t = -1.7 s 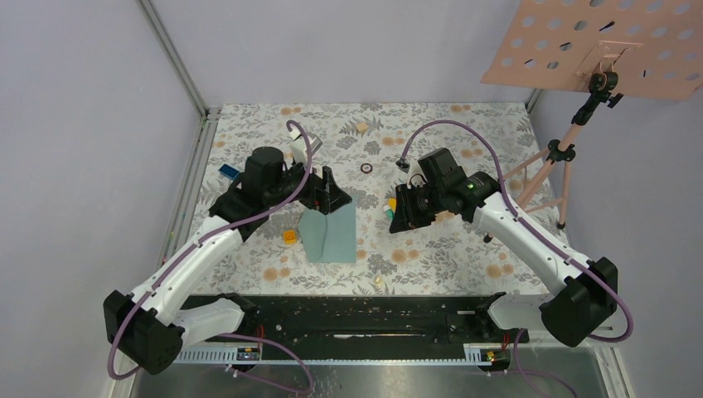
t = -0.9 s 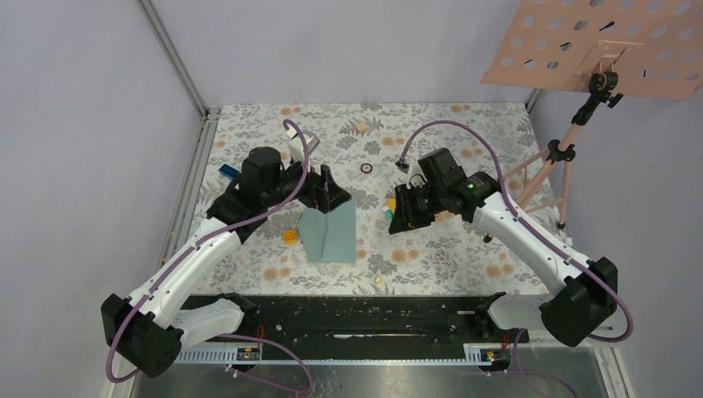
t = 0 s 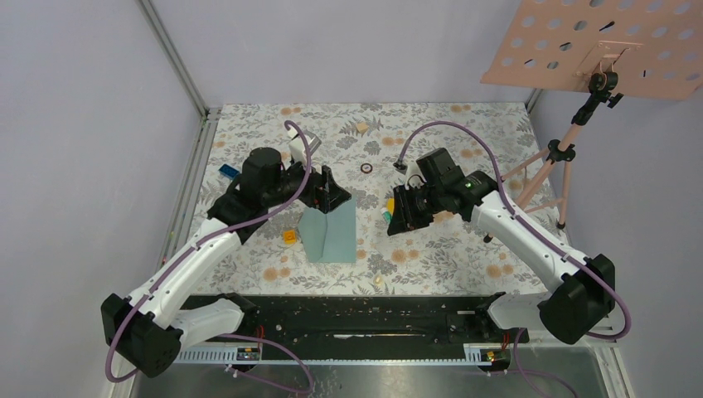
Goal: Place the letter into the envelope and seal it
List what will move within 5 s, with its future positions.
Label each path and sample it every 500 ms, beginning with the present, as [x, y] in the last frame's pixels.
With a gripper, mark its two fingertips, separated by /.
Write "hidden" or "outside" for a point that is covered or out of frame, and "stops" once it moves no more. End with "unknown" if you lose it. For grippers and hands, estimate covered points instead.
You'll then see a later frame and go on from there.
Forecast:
green and white glue stick: [390, 221] [380, 224] [370, 222] [367, 224] [364, 226] [364, 228] [361, 234] [354, 237] [348, 183] [359, 185] [361, 188]
robot's left gripper: [331, 182]/[351, 195] [334, 191]/[347, 225] [350, 202]/[354, 237] [358, 205]/[361, 238] [361, 207]/[363, 227] [362, 210]/[363, 221] [360, 223]/[360, 230] [355, 234]/[356, 241] [355, 196]/[359, 200] [370, 202]/[372, 204] [371, 205]/[372, 206]
robot's right gripper: [390, 232]/[394, 231] [382, 237]/[385, 237] [371, 235]/[374, 235] [364, 230]/[366, 232] [363, 232]/[366, 234] [362, 234]/[364, 237] [355, 227]/[368, 237] [374, 195]/[395, 201] [400, 201]/[423, 206] [369, 191]/[385, 188] [359, 181]/[366, 177]

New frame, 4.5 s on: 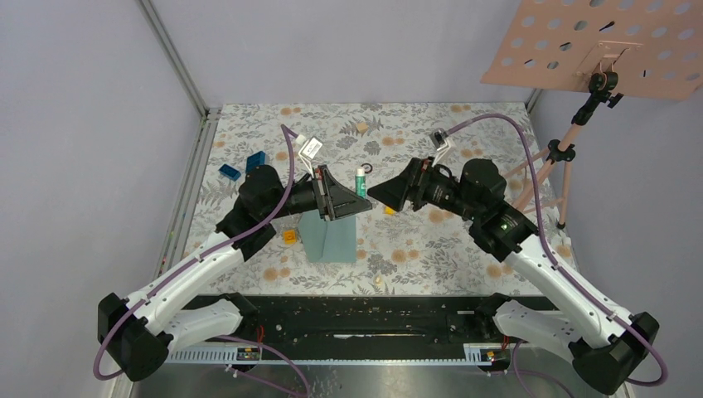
green and white glue stick: [360, 186] [361, 188] [362, 190] [364, 191] [365, 192] [383, 185] [381, 183] [377, 185] [363, 181] [362, 181] [359, 185]
robot's left gripper: [371, 202]/[372, 204] [371, 205]/[372, 207] [372, 209]/[373, 210] [372, 209]/[373, 210] [372, 210]/[374, 212] [349, 205]/[357, 218] [358, 198]/[372, 211] [355, 184]/[366, 194] [368, 205]/[354, 211] [363, 210]/[345, 217] [369, 201]/[350, 208]
robot's right gripper: [368, 190]/[383, 186] [358, 181]/[366, 177] [352, 182]/[358, 179] [349, 188]/[354, 186] [354, 189]/[356, 188] [373, 180]/[378, 180] [372, 174]/[377, 175] [367, 173]/[372, 174] [353, 173]/[354, 172] [353, 177]/[349, 176] [349, 182]/[344, 181]

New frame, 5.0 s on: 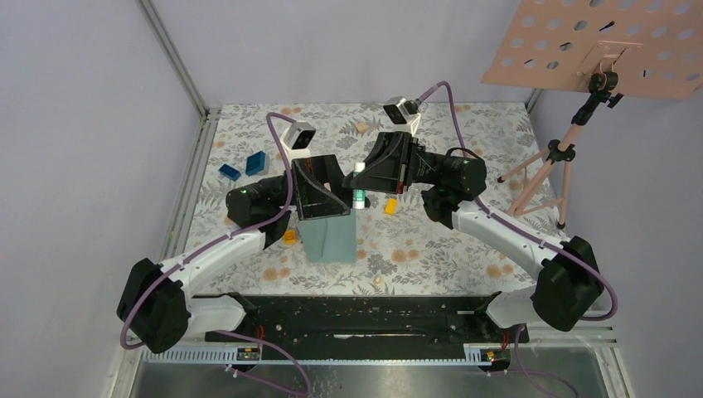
green and white glue stick: [359, 186] [356, 185] [356, 185] [357, 182] hidden hidden [371, 210] [365, 204] [357, 196] [347, 191] [345, 186]
robot's left gripper: [369, 201]/[351, 207] [371, 204]/[360, 207] [368, 204]/[363, 205] [374, 197]/[372, 199] [370, 194]/[373, 195] [353, 196]/[369, 204] [355, 210]/[342, 234] [349, 210]/[328, 235] [354, 203]/[339, 218] [358, 206]/[338, 217] [356, 208]/[339, 217]
robot's right gripper: [348, 182]/[344, 181] [345, 182]/[340, 181] [344, 181]/[340, 179] [344, 175]/[346, 172] [346, 171]/[352, 170] [351, 181]/[357, 180] [354, 210]/[355, 205] [346, 206]/[344, 201] [353, 191]/[352, 186] [333, 186]/[331, 182] [330, 181]/[327, 177]

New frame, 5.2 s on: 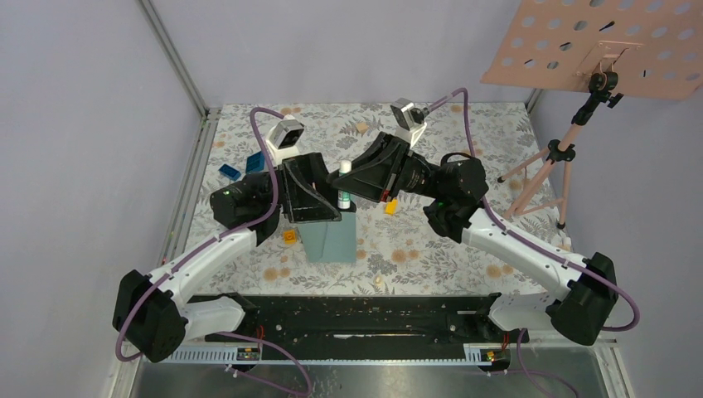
green and white glue stick: [344, 185] [344, 183] [345, 182] hidden [361, 202] [365, 206] [369, 211] [372, 211] [370, 200] [365, 188] [364, 186]
robot's left gripper: [354, 206]/[342, 213] [353, 202]/[348, 204] [357, 198]/[353, 201] [351, 189]/[353, 191] [342, 198]/[350, 207] [347, 220]/[338, 238] [348, 217]/[339, 235] [349, 200]/[347, 217] [352, 202]/[349, 218] [368, 197]/[366, 205] [369, 197]/[369, 199]
robot's right gripper: [331, 179]/[328, 176] [330, 177]/[327, 174] [328, 176]/[330, 171] [328, 167]/[334, 164] [343, 194]/[348, 189] [366, 209]/[368, 203] [363, 210]/[363, 204] [355, 214]/[355, 208] [360, 190]/[362, 186] [350, 181]/[351, 178] [351, 179]/[352, 177]

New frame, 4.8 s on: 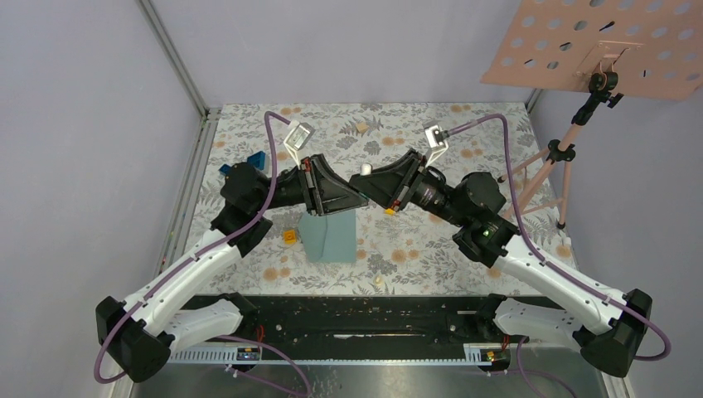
green and white glue stick: [365, 188] [362, 183] [360, 179] [358, 179] [360, 183] [351, 195] [348, 198] [347, 197] [345, 189] [341, 177] [338, 173]
robot's left gripper: [369, 197]/[368, 199] [367, 192]/[367, 194] [366, 191]/[365, 193] [365, 191]/[365, 193] [357, 185]/[358, 197] [353, 174]/[352, 181] [354, 176]/[351, 182] [354, 183]/[354, 184] [340, 169]/[341, 170] [337, 160]/[337, 159] [334, 160]/[335, 158]
robot's right gripper: [350, 179]/[351, 177] [358, 186]/[363, 178] [361, 187]/[367, 179] [355, 180]/[357, 176] [357, 181]/[358, 179] [347, 194]/[348, 192] [345, 198]/[347, 196] [345, 198]/[346, 196] [360, 198]/[369, 188] [349, 181]/[349, 175] [341, 172]/[341, 168]

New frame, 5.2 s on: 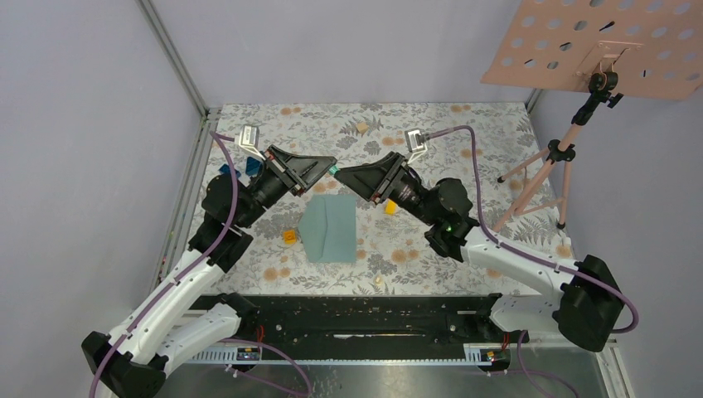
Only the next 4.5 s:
green and white glue stick: [337, 171] [336, 169] [336, 169] [342, 172] [370, 194] [390, 224] hidden hidden hidden hidden
teal envelope: [330, 229] [330, 229] [330, 229] [330, 229] [330, 229] [330, 229] [330, 229] [330, 229] [343, 235] [357, 241]
robot's left gripper: [334, 159]/[335, 158] [334, 157]/[334, 156] [334, 156]/[334, 155] [335, 163]/[337, 159] [312, 174]/[328, 170] [294, 192]/[322, 182] [288, 229]/[316, 219] [300, 211]/[326, 201] [337, 213]/[361, 208] [329, 191]/[352, 183]
robot's right gripper: [336, 171]/[337, 169] [332, 172]/[333, 171] [330, 170]/[330, 170] [335, 173]/[335, 172] [360, 194]/[364, 193] [383, 226]/[389, 224] [383, 251]/[389, 249] stops

